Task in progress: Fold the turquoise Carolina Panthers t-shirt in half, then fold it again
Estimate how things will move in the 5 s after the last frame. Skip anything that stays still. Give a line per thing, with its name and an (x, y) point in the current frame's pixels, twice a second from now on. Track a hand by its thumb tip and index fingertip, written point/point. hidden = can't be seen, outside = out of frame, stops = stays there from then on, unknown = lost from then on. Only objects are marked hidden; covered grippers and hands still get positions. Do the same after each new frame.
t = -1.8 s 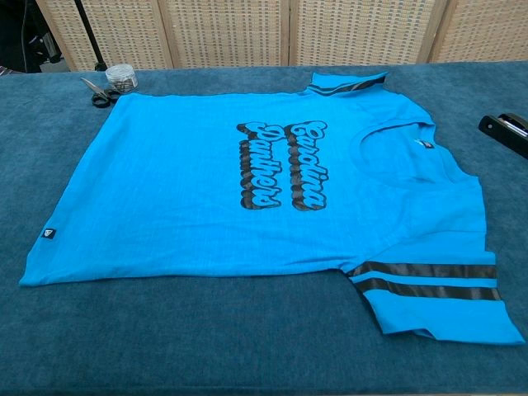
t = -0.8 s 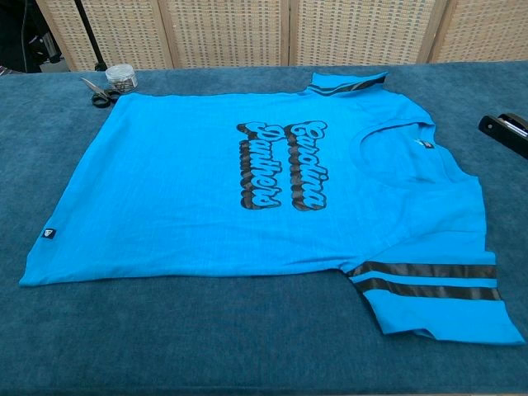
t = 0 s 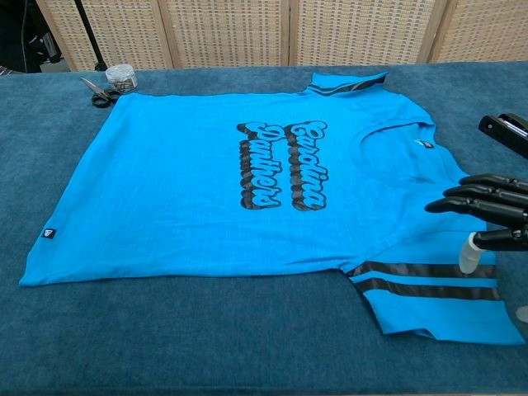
left robot hand: outside outside outside outside outside outside outside (0, 272)/(37, 213) (19, 280)/(54, 222) (39, 284)/(71, 232) (46, 270)/(64, 244)
right robot hand: (518, 314)/(467, 271) (496, 312)/(447, 274) (479, 308)/(432, 271) (464, 290)/(425, 262) (447, 272)/(431, 267) (447, 275)/(435, 271) (452, 272)/(442, 268) (456, 269)/(447, 264) (459, 266)/(448, 261) (460, 264)/(449, 259) (460, 262)/(450, 257)

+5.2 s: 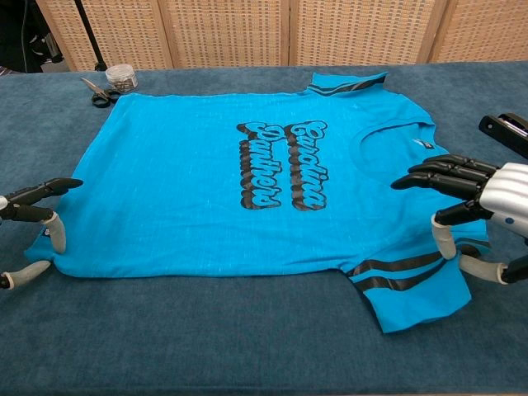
turquoise Carolina Panthers t-shirt: (273, 190) (273, 190) (273, 202) (271, 227) (265, 252) (263, 268) (263, 282) (263, 288) (264, 286) (271, 243) (276, 196)
left robot hand: (48, 263)/(60, 250) (44, 262)/(53, 254) (23, 282)/(30, 273) (0, 326)/(4, 315) (0, 381)/(1, 369) (0, 394)/(0, 393) (0, 394)/(0, 394) (0, 394)/(0, 394) (0, 378)/(0, 365) (0, 261)/(0, 247) (32, 148)/(41, 144)
right robot hand: (460, 262)/(450, 257) (460, 266)/(450, 261) (473, 297)/(463, 293) (502, 345)/(492, 342) (524, 387)/(521, 387) (526, 394)/(526, 394) (526, 394)/(526, 394) (526, 394)/(526, 394) (526, 394)/(526, 394) (526, 229)/(526, 217) (483, 86)/(470, 79)

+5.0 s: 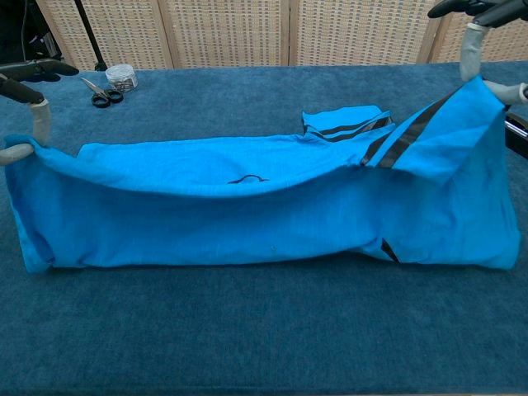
turquoise Carolina Panthers t-shirt: (276, 196) (277, 178) (274, 172) stops
left robot hand: (32, 148)/(41, 144) (73, 114)/(81, 109) (92, 112)/(99, 107) (94, 124)/(106, 105) (75, 123)/(99, 80) (55, 106)/(81, 60) (49, 115)/(76, 69) (49, 131)/(82, 84) (8, 177)/(57, 121) (18, 166)/(63, 116) (46, 162)/(85, 117)
right robot hand: (483, 86)/(470, 79) (441, 72)/(430, 68) (420, 77)/(409, 73) (414, 87)/(405, 83) (407, 93)/(399, 88) (402, 92)/(396, 71) (400, 92)/(398, 33) (417, 74)/(417, 10) (453, 93)/(437, 18) outside outside

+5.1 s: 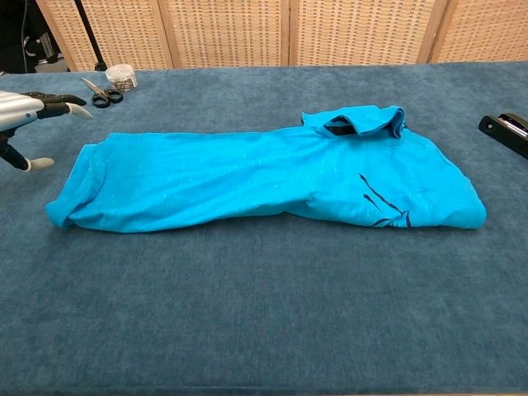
turquoise Carolina Panthers t-shirt: (271, 173) (271, 173) (271, 173) (271, 173) (263, 173) (214, 174) (130, 172) (93, 172) (94, 172) (115, 169) (141, 165)
left robot hand: (53, 162)/(91, 117) (74, 165)/(111, 128) (84, 165)/(111, 144) (88, 160)/(103, 149) (78, 154)/(87, 146) (26, 150)/(34, 141) (0, 147)/(0, 138) (0, 144)/(0, 134) (0, 131)/(0, 122) (10, 110)/(16, 101) (40, 88)/(55, 80)

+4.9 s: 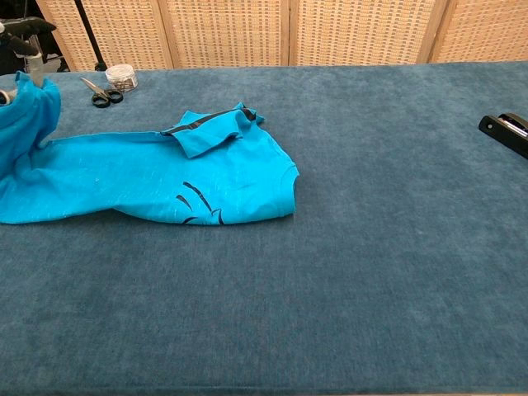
turquoise Carolina Panthers t-shirt: (136, 166) (161, 162) (178, 163) (186, 170) stops
left robot hand: (23, 92)/(37, 84) (110, 71)/(125, 62) (196, 95)/(207, 89) (235, 123)/(246, 118) (220, 137)/(254, 81) (203, 108)/(239, 45) (217, 125)/(257, 87) (228, 133)/(255, 117) (220, 127)/(228, 121) (203, 117)/(208, 111) (186, 105)/(205, 79)

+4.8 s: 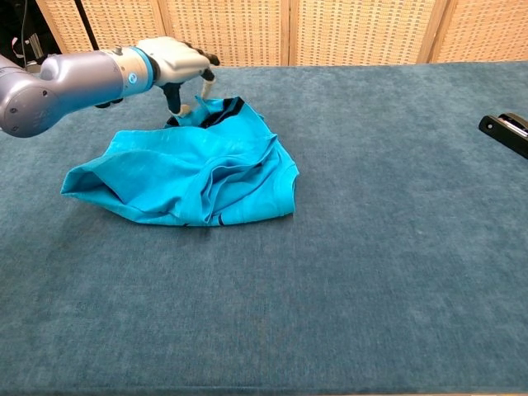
left robot hand: (190, 110)/(204, 97) (181, 97)/(208, 52) (165, 78)/(193, 18) (163, 124)/(223, 61) (149, 174)/(231, 121) (152, 205)/(242, 165) (168, 221)/(257, 189) (183, 227)/(238, 207) (194, 222)/(219, 208) (204, 205)/(209, 193) (227, 193)/(222, 182)

